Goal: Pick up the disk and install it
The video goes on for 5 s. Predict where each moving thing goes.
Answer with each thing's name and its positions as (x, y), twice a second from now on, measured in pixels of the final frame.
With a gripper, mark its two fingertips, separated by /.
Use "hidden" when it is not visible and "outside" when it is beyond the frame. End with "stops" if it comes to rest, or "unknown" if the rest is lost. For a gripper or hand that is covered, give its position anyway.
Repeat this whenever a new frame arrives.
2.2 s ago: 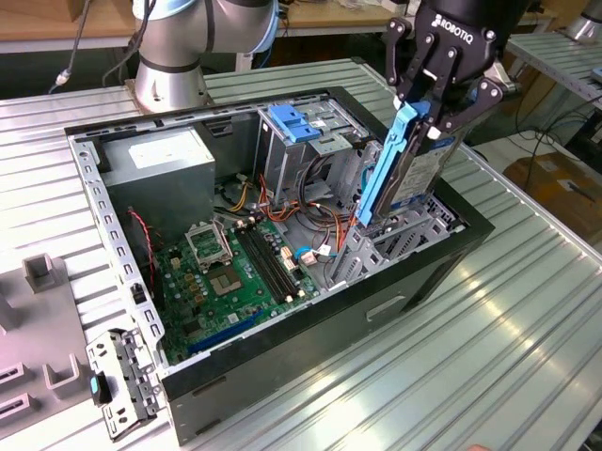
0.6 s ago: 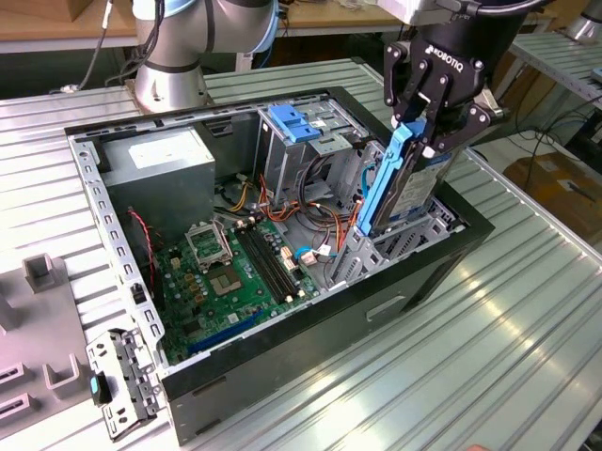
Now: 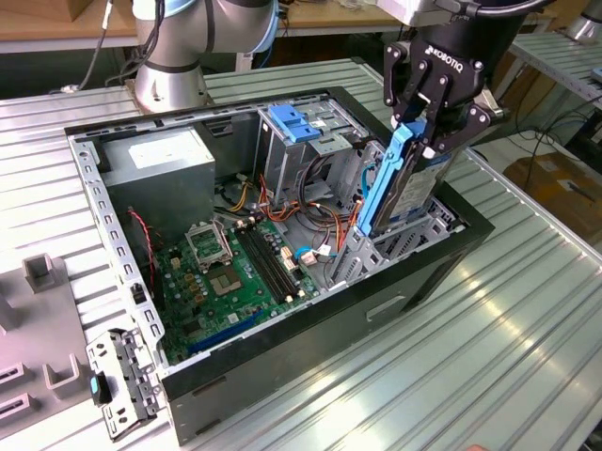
hard disk in blue caddy: (405, 177) (411, 182) (414, 185) (415, 185) (416, 186) (417, 186) (417, 187) (403, 207) (378, 241) stops
gripper: (399, 151)/(416, 167) (395, 152)/(416, 172) (406, 130)/(428, 150) (410, 125)/(433, 145) (420, 122)/(443, 141) (432, 132)/(442, 140) (433, 138)/(442, 146) (425, 138)/(434, 146) (419, 145)/(428, 153) (419, 157)/(419, 157) (415, 166)/(415, 166)

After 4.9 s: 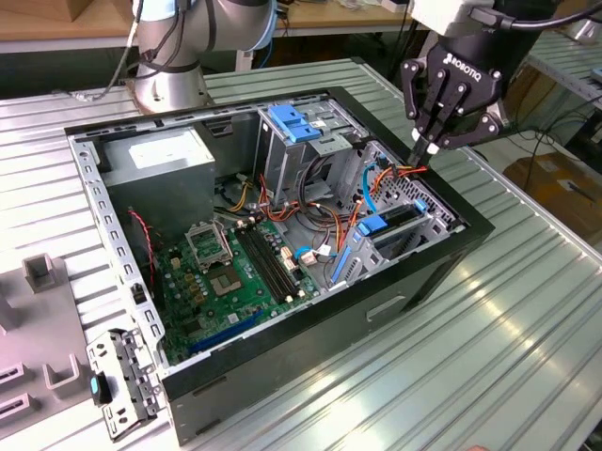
gripper: (417, 163)/(417, 163) (410, 173)/(410, 173) (407, 184)/(407, 185) (403, 192)/(403, 192) (402, 193)/(402, 193) (402, 193)/(402, 193) (411, 189)/(411, 190) (418, 188)/(419, 188) (420, 185)/(420, 185) (423, 178)/(424, 178) (424, 177)/(425, 177)

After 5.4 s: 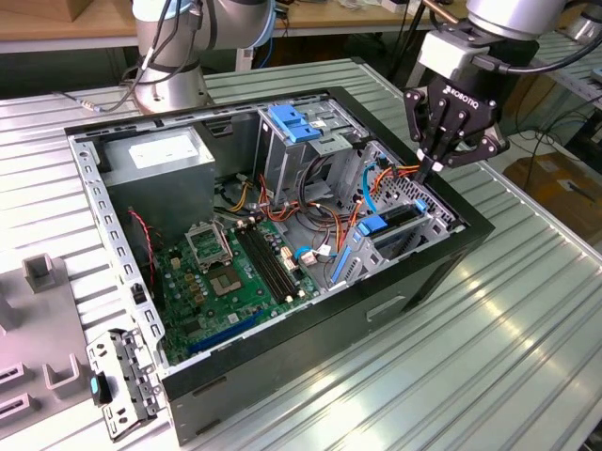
gripper: (424, 177)/(425, 177) (424, 177)/(425, 177) (425, 175)/(425, 175) (419, 165)/(419, 166) (419, 165)/(419, 165) (419, 165)/(420, 165) (420, 163)/(420, 164) (420, 163)/(420, 163) (420, 163)/(420, 163) (419, 160)/(420, 160) (433, 154)/(433, 154)

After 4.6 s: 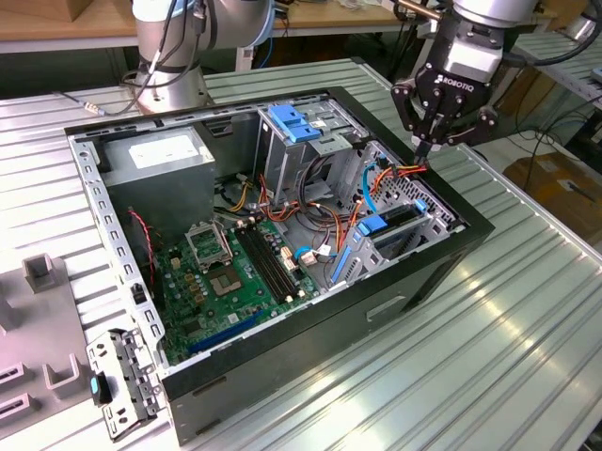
gripper: (420, 158)/(420, 158) (435, 154)/(435, 154) (437, 155)/(438, 155) (433, 155)/(440, 157) (422, 157)/(445, 162) (425, 161)/(436, 163) (430, 160)/(434, 160) (419, 162)/(432, 164) (421, 163)/(432, 164) (428, 157)/(434, 157) (427, 157)/(432, 158)

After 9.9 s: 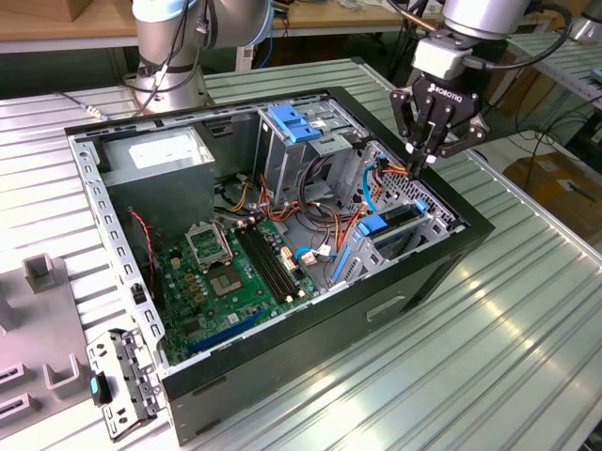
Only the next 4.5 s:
red and orange power cable: (386, 171) (385, 171) (385, 171) (384, 172) (384, 173) (382, 177) (380, 181) (381, 185) (383, 189) (383, 190)
gripper: (414, 168)/(418, 170) (411, 168)/(415, 171) (410, 169)/(414, 172) (409, 169)/(413, 172) (407, 173)/(410, 177) (408, 179)/(411, 183) (403, 183)/(407, 186) (408, 192)/(412, 196) stops

